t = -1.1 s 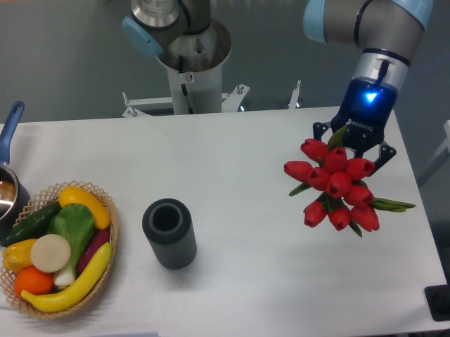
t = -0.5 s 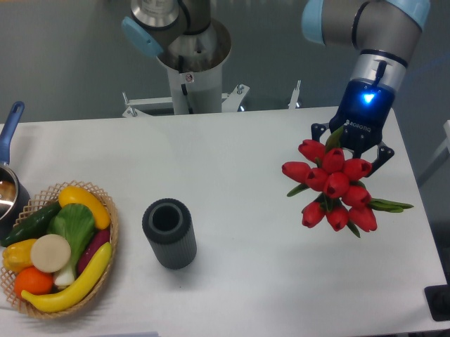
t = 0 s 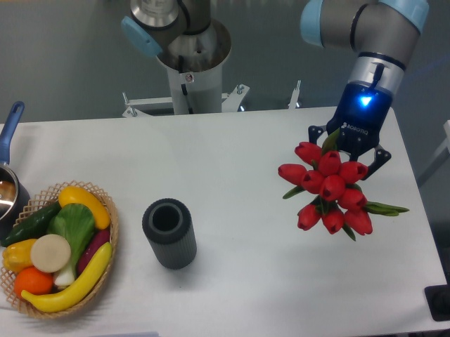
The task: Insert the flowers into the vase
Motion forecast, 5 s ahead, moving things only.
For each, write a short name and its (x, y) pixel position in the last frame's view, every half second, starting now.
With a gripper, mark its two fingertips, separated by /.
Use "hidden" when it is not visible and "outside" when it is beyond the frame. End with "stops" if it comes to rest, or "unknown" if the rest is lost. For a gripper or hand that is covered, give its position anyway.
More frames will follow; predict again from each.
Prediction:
red tulip bouquet: (333, 189) (303, 180) (274, 171) (228, 156) (178, 140) (146, 136) (150, 154) (155, 172) (159, 188) (163, 199) (165, 206)
gripper: (335, 197)/(317, 190) (325, 207)/(308, 200) (288, 202)/(270, 191) (236, 180)/(221, 167) (174, 158)/(162, 144) (142, 166)/(132, 150) (132, 177)/(122, 161) (141, 194)/(132, 178) (156, 208)/(147, 192) (161, 216)/(151, 201) (164, 224)/(154, 208)

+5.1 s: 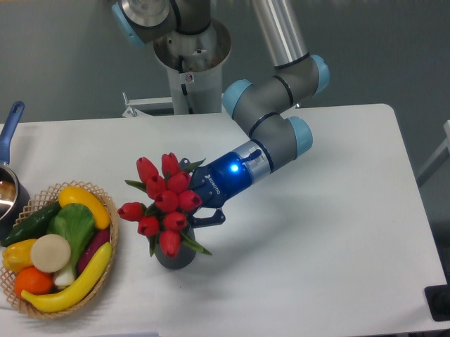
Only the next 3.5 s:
red tulip bouquet: (166, 207) (167, 211) (166, 216) (166, 216) (165, 221) stops
gripper: (165, 226)/(154, 208) (169, 231)/(155, 209) (177, 236)/(155, 202) (186, 235)/(160, 198) (230, 220)/(197, 189) (312, 178)/(269, 159) (372, 143)/(324, 135) (387, 114)/(344, 102)

